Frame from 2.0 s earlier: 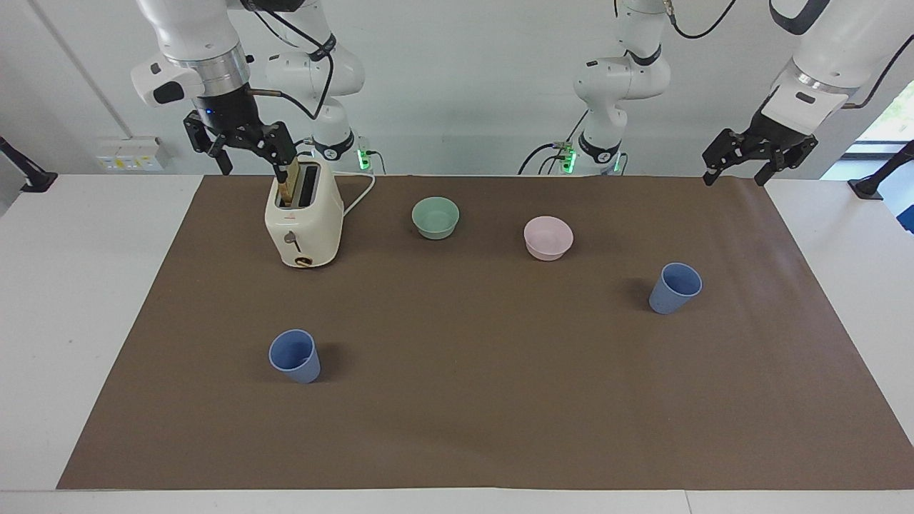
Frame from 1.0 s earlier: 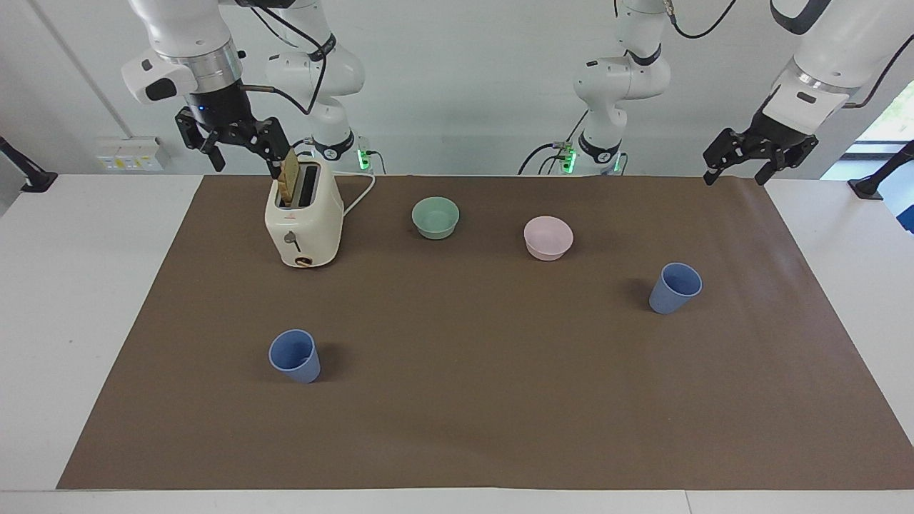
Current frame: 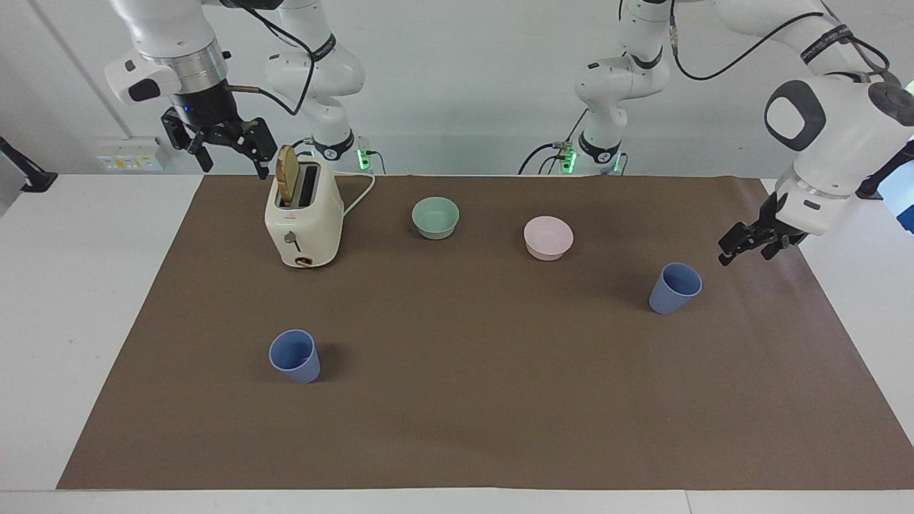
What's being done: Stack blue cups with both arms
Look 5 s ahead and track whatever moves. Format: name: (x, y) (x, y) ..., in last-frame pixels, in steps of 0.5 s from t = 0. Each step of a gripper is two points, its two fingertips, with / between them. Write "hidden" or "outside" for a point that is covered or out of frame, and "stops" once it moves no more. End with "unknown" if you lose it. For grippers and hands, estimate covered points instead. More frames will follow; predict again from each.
blue cup: (674, 288) (674, 288) (674, 288) (671, 287) (688, 290) (601, 290) (515, 292) (499, 300) stops
blue cup: (294, 356) (294, 356) (294, 356) (294, 356) (294, 356) (294, 356) (294, 356) (294, 356) (294, 356) (297, 354) (322, 315)
robot's left gripper: (726, 262)/(766, 256) (695, 278)/(731, 272) (672, 281)/(706, 274) (684, 282)/(689, 281) (709, 284)/(711, 283) (613, 281)/(615, 281) (528, 286)/(530, 285) (513, 297)/(515, 296) (506, 300)/(509, 300) (521, 308)/(556, 299) (626, 277)/(669, 272)
robot's right gripper: (211, 168)/(263, 176) (210, 168)/(262, 176) (210, 168)/(262, 176) (210, 169)/(262, 176) (209, 177)/(262, 183) (212, 228)/(265, 232) (222, 305)/(273, 309) (238, 349)/(286, 352) (261, 351)/(295, 353) (276, 353)/(278, 353) (299, 313)/(301, 313)

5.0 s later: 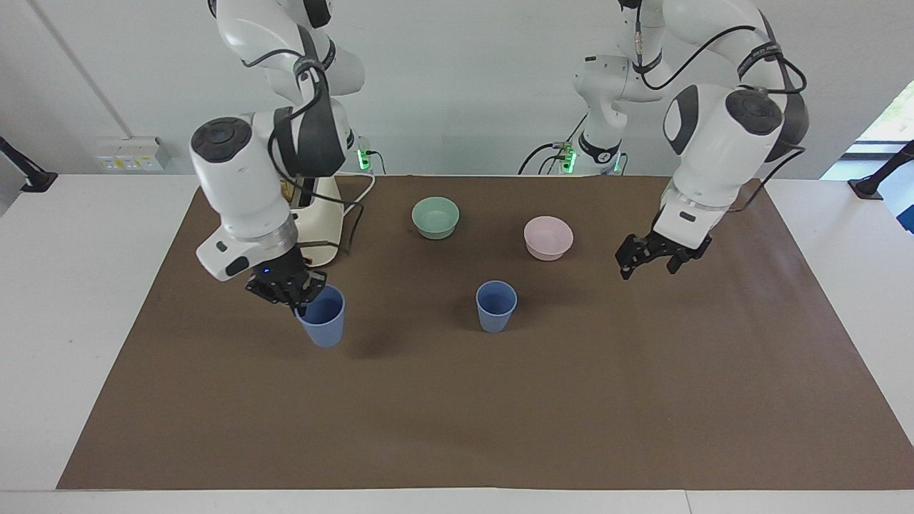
blue cup: (321, 316) (393, 287) (468, 261) (487, 265) (497, 286) (498, 293) (498, 293) (498, 295) stops
robot's left gripper: (625, 277)/(667, 272) (678, 230)/(725, 232) (684, 196)/(732, 200) (679, 196)/(728, 200) (681, 190)/(729, 194) (683, 186)/(731, 189) (689, 180)/(737, 182) stops
robot's right gripper: (298, 314)/(300, 314) (412, 269)/(414, 269) (456, 255)/(458, 254) (477, 265)/(479, 265) (478, 280)/(480, 280) (478, 287)/(481, 287) (478, 288)/(481, 288) (458, 291)/(490, 289) (443, 287)/(487, 286) (414, 266)/(463, 266) (349, 222)/(400, 226)

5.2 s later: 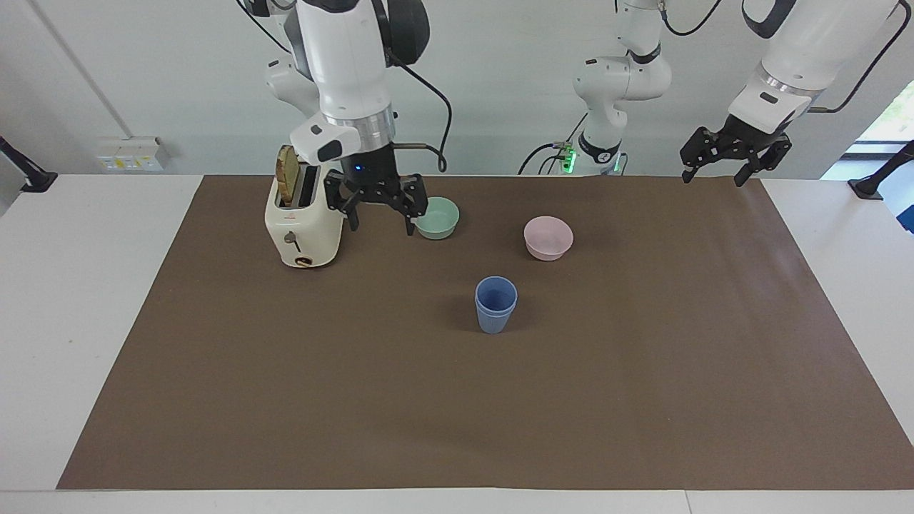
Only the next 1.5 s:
robot's right gripper: (312, 198)/(364, 204) (263, 181)/(316, 187) (237, 175)/(289, 180) (244, 170)/(296, 175)

